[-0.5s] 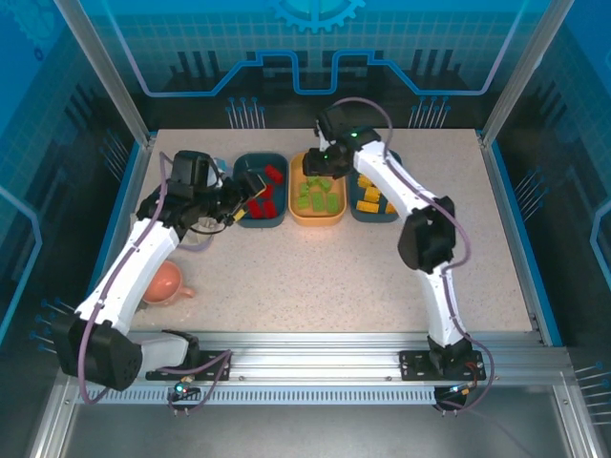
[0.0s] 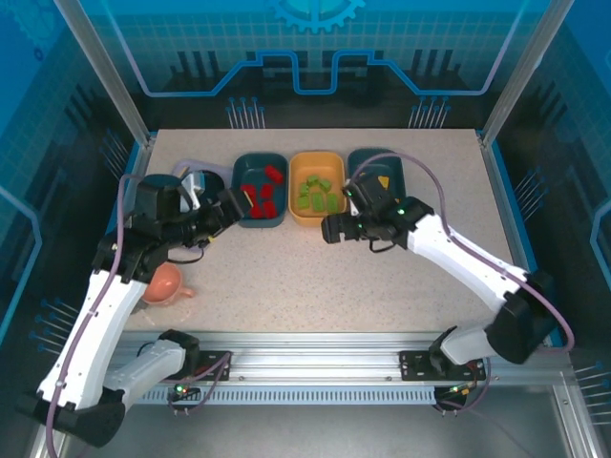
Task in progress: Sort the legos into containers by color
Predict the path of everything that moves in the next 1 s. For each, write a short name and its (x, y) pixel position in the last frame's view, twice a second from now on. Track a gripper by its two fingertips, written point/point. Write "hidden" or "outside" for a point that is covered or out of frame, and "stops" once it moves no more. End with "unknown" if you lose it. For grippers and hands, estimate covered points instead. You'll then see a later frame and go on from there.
robot's left gripper: (225, 223)/(250, 204) (182, 233)/(214, 215) (186, 223)/(221, 217)
robot's right gripper: (330, 229)/(363, 224) (385, 225)/(422, 228) (397, 226)/(431, 222)

